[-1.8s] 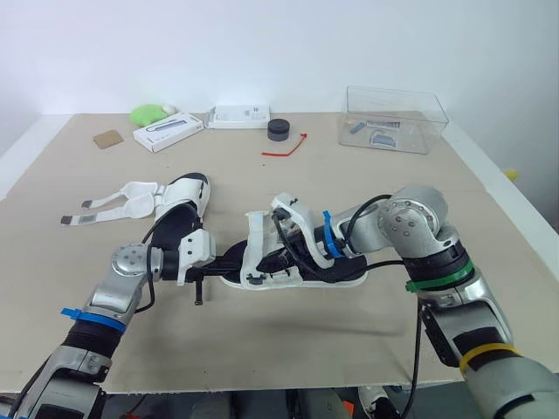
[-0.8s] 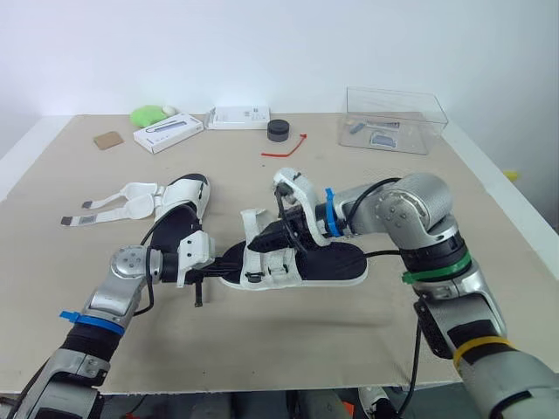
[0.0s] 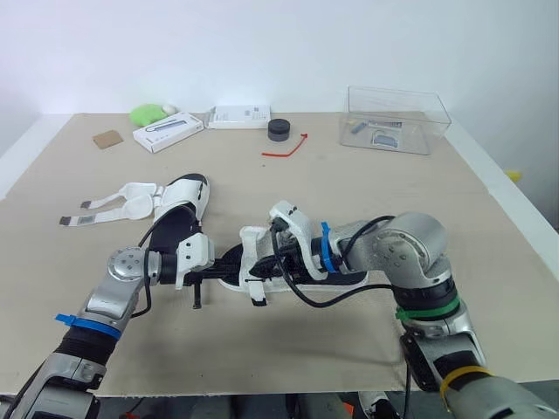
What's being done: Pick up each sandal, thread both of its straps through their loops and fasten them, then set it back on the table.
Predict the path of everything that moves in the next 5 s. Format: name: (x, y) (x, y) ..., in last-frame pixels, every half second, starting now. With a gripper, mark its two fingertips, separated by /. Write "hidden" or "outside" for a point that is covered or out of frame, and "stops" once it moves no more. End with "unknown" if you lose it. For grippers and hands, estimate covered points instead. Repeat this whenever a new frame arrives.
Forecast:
black and white sandal: (288, 263) (288, 263) (284, 257) (280, 252) stops
right gripper: (249, 271)/(252, 274) (272, 244)/(253, 274) (260, 265)/(252, 284) (249, 286)/(251, 293) (258, 312)/(262, 317) (271, 318)/(274, 332) (278, 246)/(281, 292) (256, 284)/(276, 302) (245, 293)/(265, 312) (250, 298)/(261, 309) (253, 299)/(258, 304)

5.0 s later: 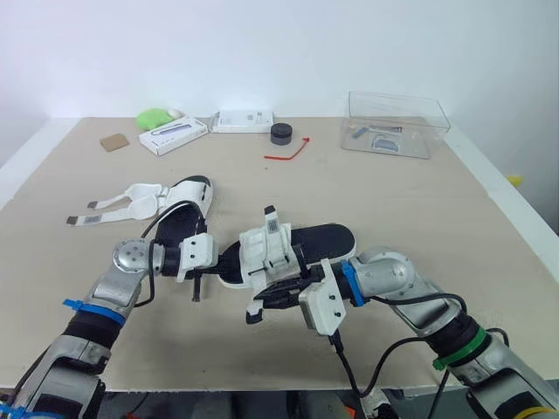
black and white sandal: (284, 252) (286, 252) (288, 252) (288, 252) (288, 252) (289, 252) (291, 252) (287, 254) (280, 255) (281, 257) (344, 196)
left gripper: (241, 266)/(239, 271) (243, 265)/(241, 269) (244, 264)/(242, 268) (243, 263)/(242, 268) (243, 263)/(241, 268) (243, 262)/(241, 267) (244, 261)/(242, 266) (233, 242)/(241, 278) (223, 254)/(230, 299) (224, 247)/(233, 292) (232, 237)/(246, 278)
right gripper: (253, 299)/(258, 304) (251, 261)/(254, 265) (249, 230)/(250, 233) (246, 220)/(247, 225) (243, 211)/(244, 216) (271, 192)/(268, 208) (306, 169)/(298, 200) (299, 203)/(300, 234) (282, 221)/(289, 248) (283, 227)/(286, 237) (360, 186)/(362, 191)

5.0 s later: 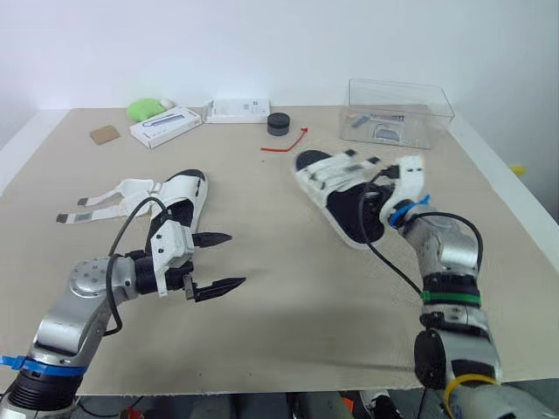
black and white sandal: (344, 196) (364, 203) (369, 206) stops
black and white sandal: (162, 212) (162, 212) (160, 213) (159, 212) (163, 210) (166, 210) (169, 211) (189, 235) (210, 258) (231, 282) (232, 278)
left gripper: (232, 237)/(246, 278) (245, 237)/(257, 281) (239, 233)/(256, 272) (196, 223)/(234, 241) (154, 215)/(206, 220) (162, 206)/(218, 210) (179, 203)/(218, 204) (197, 239)/(225, 242) (216, 275)/(231, 279) (234, 311)/(238, 316) (240, 306)/(243, 310)
right gripper: (360, 186)/(362, 191) (371, 194)/(374, 199) (388, 200)/(376, 211) (324, 213)/(314, 243) (268, 203)/(267, 243) (264, 205)/(263, 245) (271, 204)/(264, 235) (277, 205)/(270, 237) (282, 207)/(275, 238) (288, 208)/(281, 240) (287, 208)/(280, 241)

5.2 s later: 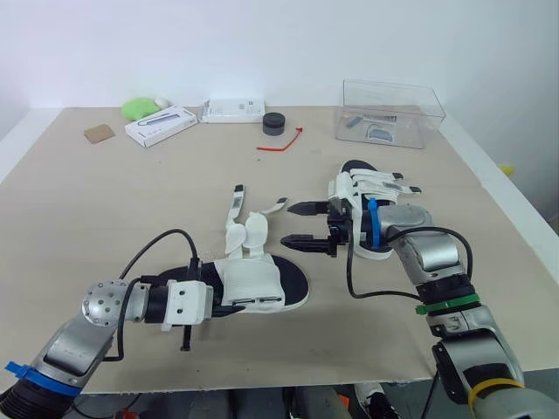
left gripper: (242, 305)/(245, 308) (239, 303)/(243, 306) (218, 285)/(234, 335) (205, 233)/(214, 268) (202, 231)/(218, 241) (214, 235)/(230, 236) (233, 234)/(248, 236) (238, 220)/(250, 218) (240, 202)/(248, 196) (243, 193)/(246, 187) (234, 187)/(236, 183)
right gripper: (286, 209)/(279, 241) (286, 224)/(287, 265) (284, 238)/(290, 285) (279, 274)/(280, 280) (277, 273)/(278, 280) stops

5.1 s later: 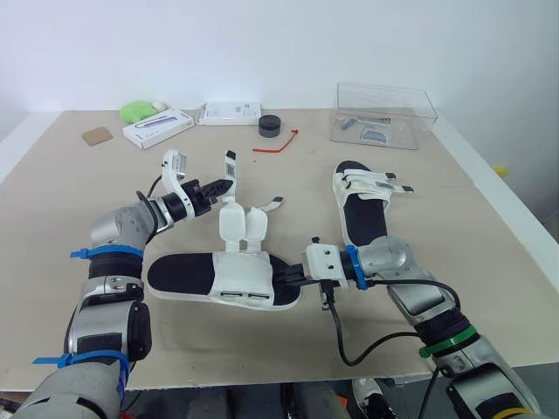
left gripper: (231, 185)/(233, 182) (247, 216)/(249, 220) (232, 242)/(231, 247) (223, 239)/(219, 262) (199, 222)/(205, 257) (193, 284)/(201, 312) (207, 320)/(214, 346) (219, 313)/(228, 338) (224, 317)/(234, 343) (229, 317)/(240, 348) (241, 319)/(251, 338)
right gripper: (273, 276)/(274, 282) (271, 279)/(273, 285) (271, 279)/(273, 285) (271, 279)/(273, 285) (269, 278)/(271, 284) (267, 277)/(268, 282) (267, 271)/(269, 276) (269, 263)/(271, 268) stops

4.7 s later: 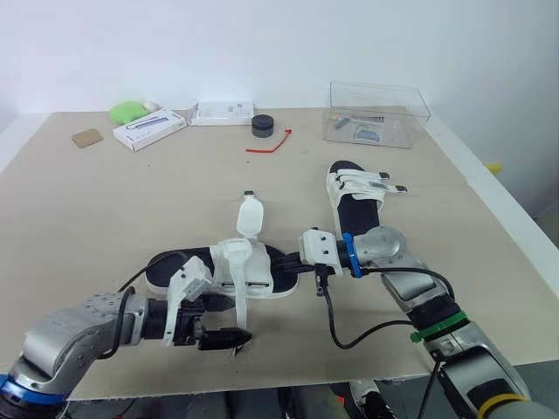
left gripper: (238, 303)/(252, 336) (244, 330)/(250, 340) (245, 312)/(249, 315) (237, 284)/(241, 287) (229, 256)/(232, 258) (230, 262)/(234, 265) (233, 266)/(237, 269) (234, 274)/(238, 277) (232, 264)/(238, 274) (234, 244)/(243, 256) (241, 257)/(249, 263)

